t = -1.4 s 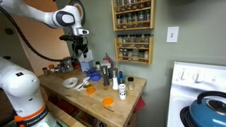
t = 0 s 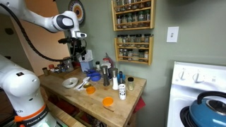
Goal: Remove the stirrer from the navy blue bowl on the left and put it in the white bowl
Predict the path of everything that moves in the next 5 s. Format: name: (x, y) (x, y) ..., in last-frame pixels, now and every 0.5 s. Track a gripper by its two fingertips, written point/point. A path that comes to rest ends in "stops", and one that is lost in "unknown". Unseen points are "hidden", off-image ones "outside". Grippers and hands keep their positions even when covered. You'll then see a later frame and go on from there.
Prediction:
thin stirrer: (87, 72) (87, 72) (87, 72) (87, 72) (87, 72) (87, 72) (87, 72) (87, 72) (87, 71) (85, 69) (80, 71)
gripper: (84, 60)/(76, 60) (77, 69)/(68, 70) (79, 69)/(71, 69) (90, 62)/(82, 63) (91, 62)/(84, 63) (91, 69)/(85, 69) (89, 73)/(84, 73) (88, 74)/(84, 74) (88, 73)/(87, 73) (87, 69)/(86, 69) (80, 70)/(79, 70)

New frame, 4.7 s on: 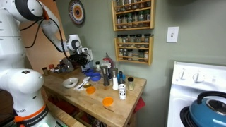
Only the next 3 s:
thin stirrer: (85, 68) (78, 72) (71, 78) (69, 80) (69, 81) stops
gripper: (85, 68)/(84, 68) (78, 72)/(77, 72) (71, 78)/(69, 78) (69, 81)/(67, 81) (69, 80)/(68, 80) (69, 81)/(68, 81) (71, 82)/(66, 81)

